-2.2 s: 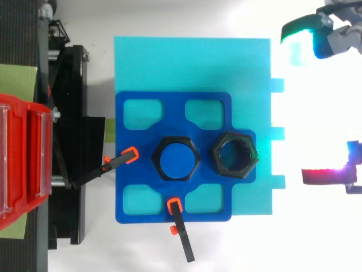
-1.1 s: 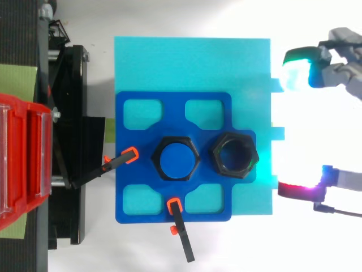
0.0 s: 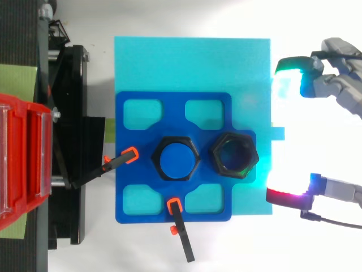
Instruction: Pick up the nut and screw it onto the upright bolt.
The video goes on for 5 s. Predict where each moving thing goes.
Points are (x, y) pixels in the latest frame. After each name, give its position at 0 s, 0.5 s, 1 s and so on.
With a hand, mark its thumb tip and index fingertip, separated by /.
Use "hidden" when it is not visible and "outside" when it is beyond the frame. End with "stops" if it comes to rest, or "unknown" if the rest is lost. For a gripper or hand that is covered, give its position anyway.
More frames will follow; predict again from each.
five-fingered robot hand: (283, 175)/(284, 92) (281, 170)/(287, 91) (272, 174)/(278, 96) (262, 181)/(266, 103) (252, 186)/(256, 109) (244, 190)/(248, 116) (244, 188)/(248, 115) (243, 186)/(246, 117) (243, 187)/(244, 120) (244, 187)/(244, 124) (243, 189)/(245, 128)

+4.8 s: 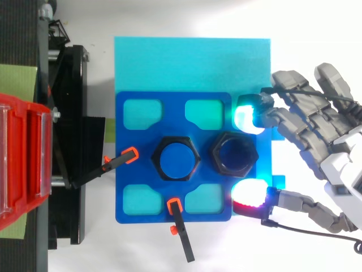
black hex nut: (235, 155) (234, 157) (233, 158) (233, 161) (233, 165) (233, 167) (231, 162) (229, 158) (229, 158) (230, 158) (233, 157)
five-fingered robot hand: (244, 188)/(246, 126) (242, 191)/(243, 129) (240, 194)/(241, 132) (239, 196)/(241, 135) (238, 197)/(243, 139) (237, 197)/(244, 141) (235, 193)/(243, 136) (234, 189)/(242, 132) (234, 188)/(242, 131) (235, 188)/(243, 131) (240, 185)/(244, 130)

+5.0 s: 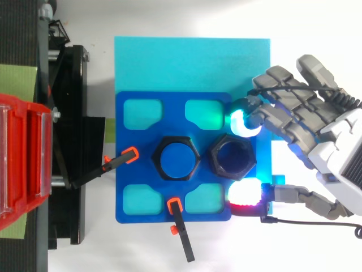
black hex nut: (233, 157) (233, 156) (233, 156) (245, 150) (260, 142) (262, 127) (220, 149) (198, 150) (183, 158) (171, 170) (168, 175)
five-fingered robot hand: (240, 185)/(244, 130) (242, 185)/(244, 130) (243, 184)/(244, 129) (255, 178)/(258, 123) (270, 171)/(276, 115) (275, 163)/(281, 98) (244, 186)/(235, 107) (225, 189)/(214, 105) (208, 194)/(199, 117) (194, 201)/(185, 132) (191, 205)/(182, 138)

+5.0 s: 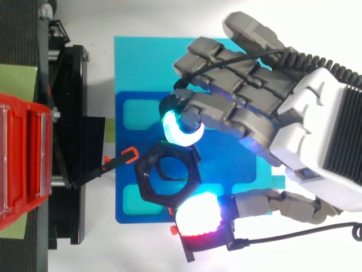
black hex nut: (168, 175) (171, 176) (172, 167) (174, 157) (176, 153) (179, 157) (180, 158) (177, 163) (176, 165) (176, 162) (176, 159)
five-fingered robot hand: (191, 205)/(182, 138) (193, 204)/(182, 141) (195, 194)/(184, 132) (197, 184)/(185, 123) (198, 179)/(187, 118) (201, 181)/(189, 123) (202, 182)/(191, 125) (200, 185)/(188, 130) (200, 185)/(187, 132) (202, 181)/(190, 128) (203, 176)/(194, 124)

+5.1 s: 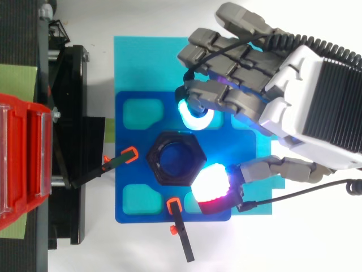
five-fingered robot hand: (204, 175)/(195, 123) (205, 173)/(199, 120) (208, 169)/(198, 117) (212, 160)/(191, 101) (210, 163)/(175, 89) (201, 180)/(159, 95) (196, 193)/(148, 103) (186, 214)/(134, 126) (187, 226)/(142, 145) (188, 227)/(144, 148) (192, 216)/(150, 143)

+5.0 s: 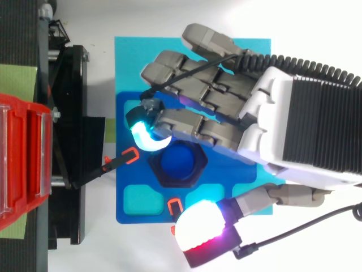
five-fingered robot hand: (192, 216)/(150, 143) (198, 186)/(175, 127) (200, 183)/(192, 131) (200, 177)/(175, 115) (197, 191)/(156, 118) (189, 236)/(136, 154) (189, 233)/(135, 156) (191, 227)/(141, 153) (195, 207)/(152, 140) (196, 199)/(152, 132) (196, 194)/(148, 125)

